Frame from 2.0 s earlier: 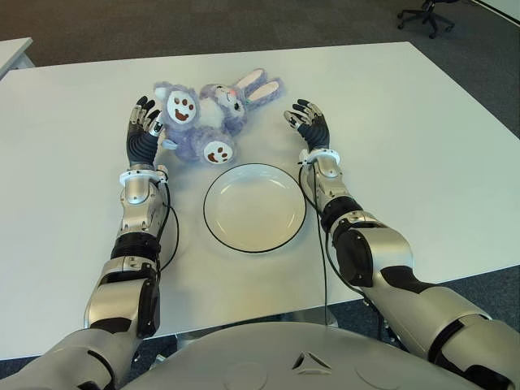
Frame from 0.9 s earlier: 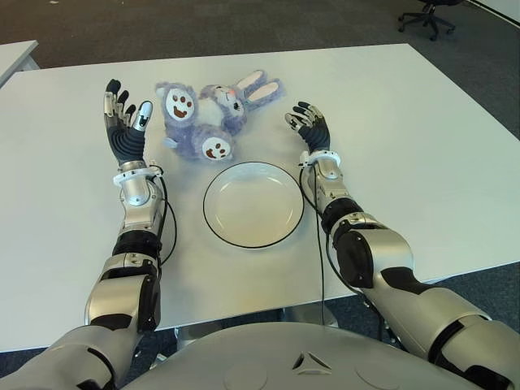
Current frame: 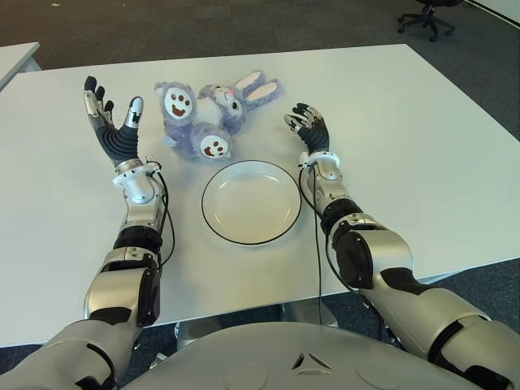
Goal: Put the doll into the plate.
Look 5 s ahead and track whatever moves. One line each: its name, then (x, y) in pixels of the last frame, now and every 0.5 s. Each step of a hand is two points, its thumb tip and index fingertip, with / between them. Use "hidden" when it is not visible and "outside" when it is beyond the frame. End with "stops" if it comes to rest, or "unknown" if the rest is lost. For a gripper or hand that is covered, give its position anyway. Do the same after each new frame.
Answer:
left robot hand: (138, 98)/(91, 78) (143, 97)/(91, 74) (158, 98)/(103, 68) (169, 100)/(113, 65) (171, 101)/(118, 63) (170, 102)/(115, 62) (160, 100)/(108, 62) (156, 100)/(103, 62) (160, 104)/(109, 60) (166, 115)/(116, 61) (162, 128)/(109, 65)

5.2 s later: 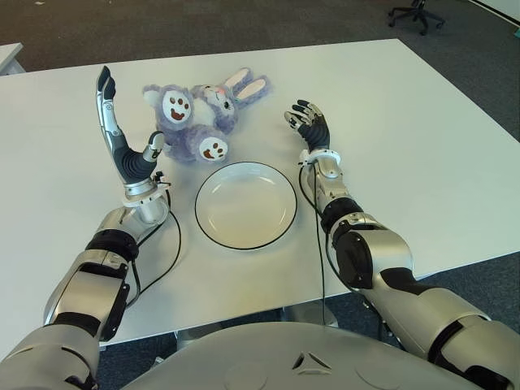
purple plush rabbit doll: (202, 119) (202, 119) (201, 119) (201, 119) (201, 119) (201, 119) (201, 119) (205, 118) (211, 117) (214, 116) (215, 116)
left robot hand: (159, 133)/(106, 67) (152, 135)/(97, 69) (147, 134)/(93, 70) (146, 128)/(93, 70) (150, 127)/(101, 71) (154, 125)/(110, 71) (159, 127)/(116, 71) (166, 124)/(124, 71) (175, 119)/(140, 69) (188, 118)/(157, 68) (197, 118)/(170, 69)

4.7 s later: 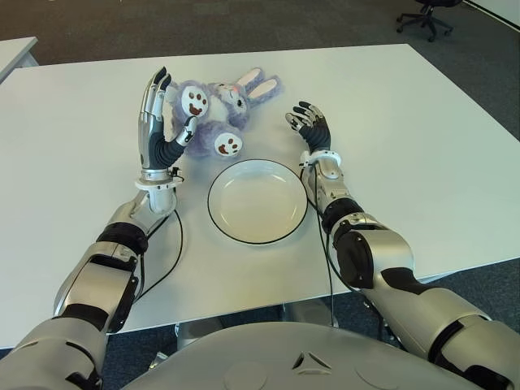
left robot hand: (193, 118)/(164, 68) (200, 119)/(175, 69) (202, 120)/(177, 69) (205, 121)/(180, 70) (201, 111)/(176, 66) (200, 104)/(177, 64) (201, 100)/(182, 64) (201, 99)/(185, 68) (199, 102)/(187, 76) (196, 104)/(188, 81) (192, 104)/(191, 85)

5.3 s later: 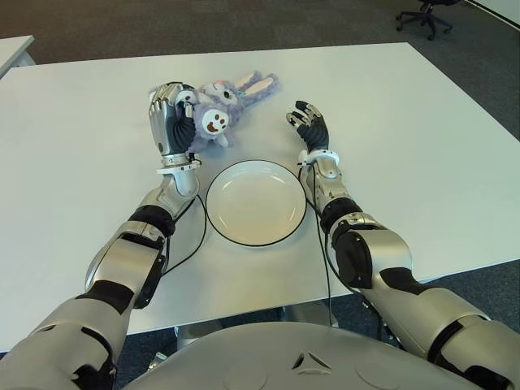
purple plush rabbit doll: (206, 110) (204, 110) (203, 110) (201, 109) (200, 109) (196, 106) (192, 103) (189, 99) (188, 96) stops
left robot hand: (188, 103)/(193, 88) (185, 102)/(190, 89) (183, 102)/(189, 89) (182, 101)/(187, 88) (180, 101)/(184, 88) (172, 96)/(178, 84) (164, 88)/(170, 75) (158, 77)/(162, 63) (154, 67)/(157, 50) (154, 61)/(157, 42) (155, 53)/(158, 34)

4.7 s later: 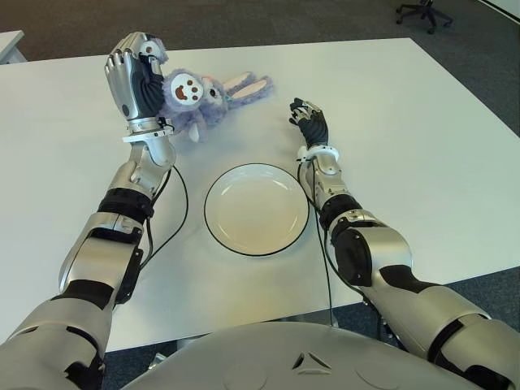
purple plush rabbit doll: (186, 95) (186, 93) (185, 90) (183, 85) (180, 81) (177, 75) (177, 71) (178, 63) (178, 56) (186, 58) (194, 59)
left robot hand: (154, 58)/(157, 39) (155, 50)/(158, 30) (155, 39)/(158, 17) (155, 27)/(158, 4) (151, 18)/(155, 0) (149, 7)/(153, 0) (152, 1)/(154, 0) outside outside outside outside

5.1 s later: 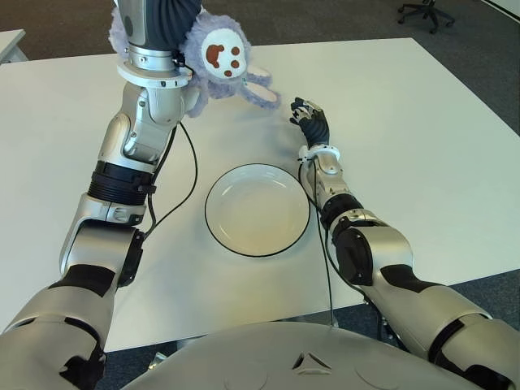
purple plush rabbit doll: (196, 59) (200, 63) (204, 67) (206, 76) (209, 80) (220, 95) (230, 109) (234, 119) (237, 126) (239, 134) (244, 141)
left robot hand: outside outside outside outside outside (241, 26)/(266, 0) (249, 38)/(278, 13) (252, 56)/(283, 33) (258, 69)/(288, 50) (262, 84)/(292, 66) (268, 99)/(299, 84)

